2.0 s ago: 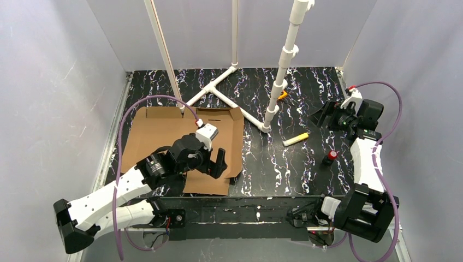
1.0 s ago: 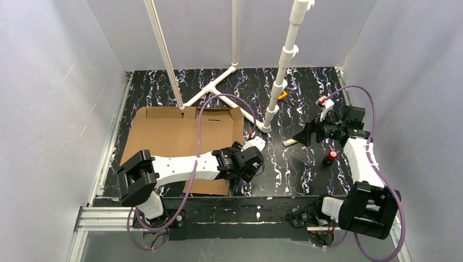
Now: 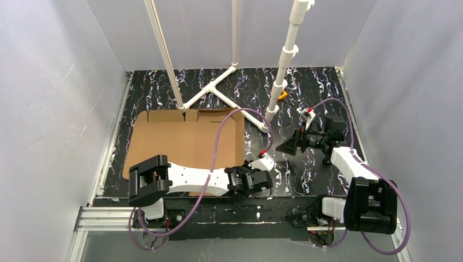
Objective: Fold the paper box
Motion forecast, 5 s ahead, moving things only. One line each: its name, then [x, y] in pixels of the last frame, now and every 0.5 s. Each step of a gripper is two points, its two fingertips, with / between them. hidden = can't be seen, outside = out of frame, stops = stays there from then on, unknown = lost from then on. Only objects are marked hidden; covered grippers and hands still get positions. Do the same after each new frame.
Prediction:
brown cardboard box blank: [188, 149] [200, 157] [204, 159] [206, 159] [211, 161] [213, 163] [213, 164] [213, 164] [213, 158] [214, 153] [213, 150]
robot's left gripper: [243, 173]/[243, 173] [258, 175]/[258, 175] [261, 179]/[261, 179] [264, 180]/[264, 180] [248, 164]/[260, 175] [200, 122]/[217, 131] [210, 119]/[221, 133] [215, 114]/[220, 120] [215, 112]/[215, 112] [221, 102]/[221, 102] [222, 101]/[222, 101]
robot's right gripper: [276, 147]/[283, 142] [261, 144]/[273, 143] [256, 145]/[268, 145] [257, 150]/[263, 150] [263, 148]/[263, 148] [264, 147]/[264, 147] [264, 147]/[264, 147] [263, 147]/[263, 147] [263, 145]/[263, 145] [262, 140]/[266, 135] [264, 125]/[269, 117]

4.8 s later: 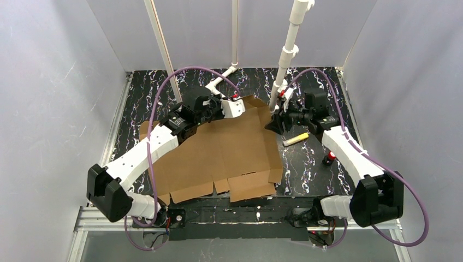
brown cardboard box blank: [214, 153] [214, 148] [219, 145] [230, 145] [233, 149] [235, 146] [237, 141] stops
robot's left gripper: [222, 102]/[222, 102] [217, 98]/[217, 98] [231, 103]/[232, 103] [193, 99]/[212, 115] [166, 138]/[186, 142] [163, 150]/[183, 149] [166, 142]/[184, 138] [159, 124]/[175, 124] [167, 125]/[177, 127] [183, 131]/[186, 134] [183, 131]/[187, 135]
robot's right gripper: [265, 127]/[270, 119] [264, 118]/[264, 118] [272, 122]/[272, 122] [285, 119]/[285, 119] [290, 121]/[290, 121] [294, 120]/[294, 120] [295, 125]/[295, 125] stops

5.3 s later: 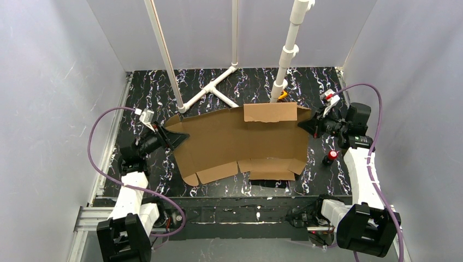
brown cardboard box blank: [240, 143] [239, 142] [236, 140] [232, 138] [227, 136] [224, 132] [225, 128] [226, 126] [226, 126] [229, 128] [231, 132]
robot's left gripper: [184, 133]/[188, 137] [191, 137]/[191, 137] [187, 127]/[187, 127] [185, 124]/[185, 124] [184, 123]/[184, 123] [185, 116]/[185, 116] [188, 113]/[188, 113] [190, 107]/[190, 107] [192, 105]/[192, 105] [196, 108]/[196, 108] [199, 116]/[199, 116]
robot's right gripper: [299, 123]/[299, 123] [298, 122]/[298, 122] [296, 129]/[297, 129] [291, 130]/[294, 126] [290, 127]/[294, 122] [281, 134]/[285, 126] [282, 132]/[286, 121] [284, 140]/[288, 129] [294, 134]/[302, 111] [279, 115]/[286, 93] [260, 106]/[263, 91]

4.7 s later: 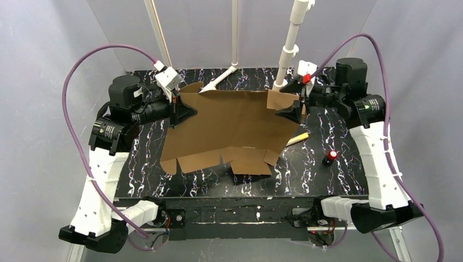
brown cardboard box blank: [231, 130] [231, 133] [231, 136] [231, 138] [232, 140] [232, 141] [231, 142] [231, 142] [231, 143] [231, 146] [233, 151]
robot's left gripper: [197, 110]/[197, 110] [199, 116]/[199, 116] [199, 118]/[199, 118] [199, 120]/[199, 120] [197, 121]/[197, 121] [193, 123]/[193, 123] [192, 123]/[192, 123] [193, 124]/[193, 124] [193, 125]/[193, 125] [195, 128]/[195, 128] [198, 130]/[198, 130]
robot's right gripper: [274, 113]/[280, 91] [259, 104]/[261, 92] [256, 111]/[257, 106] [247, 117]/[249, 107] [256, 119]/[260, 98] [309, 97]/[312, 95] [304, 118]/[305, 117] [298, 135]/[299, 134] [305, 127]/[315, 115] [295, 129]/[304, 107] [273, 131]/[278, 106]

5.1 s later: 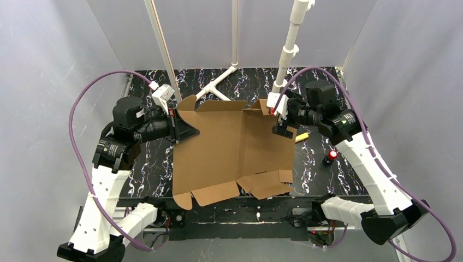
brown cardboard box blank: [234, 151] [234, 152] [234, 151] [226, 141] [219, 133] [218, 137] [218, 141] [217, 133] [216, 126] [215, 118] [217, 124]
robot's left gripper: [199, 130]/[199, 130] [200, 130]/[200, 130] [200, 130]/[200, 130] [201, 116]/[201, 116] [196, 106]/[196, 106] [191, 116]/[191, 116] [194, 117]/[194, 117] [194, 110]/[194, 110] [202, 99]/[202, 99] [200, 91]/[200, 91] [202, 95]/[202, 95]
robot's right gripper: [272, 128]/[278, 103] [275, 116]/[284, 98] [283, 106]/[283, 106] [286, 108]/[287, 108] [283, 109]/[283, 109] [282, 111]/[282, 110] [284, 110]/[284, 110] [278, 108]/[278, 108] [276, 107]/[276, 107] [275, 99]/[275, 99] [272, 106]/[272, 106]

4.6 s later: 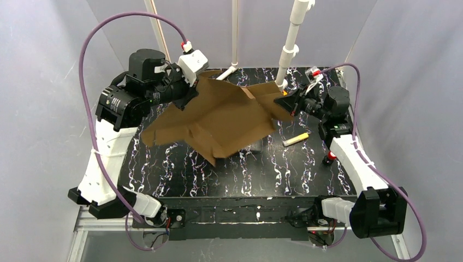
brown cardboard box blank: [215, 117] [217, 125] [219, 134] [220, 137] [219, 137] [215, 133] [213, 130] [216, 133] [221, 144] [222, 149] [223, 151]
robot's left gripper: [200, 91]/[200, 91] [202, 95]/[202, 95] [213, 108]/[213, 108] [205, 107]/[205, 107] [204, 100]/[204, 100] [200, 99]/[200, 99] [191, 98]/[191, 98] [202, 108]/[202, 108] [207, 115]/[207, 115] stops
robot's right gripper: [275, 99]/[275, 99] [272, 106]/[272, 106] [273, 122]/[273, 122] [272, 122]/[272, 122] [276, 108]/[276, 108] [270, 100]/[270, 100] [265, 100]/[265, 100] [271, 107]/[272, 107] [272, 115]/[273, 114] [273, 117]/[273, 117] [272, 122]/[278, 116]

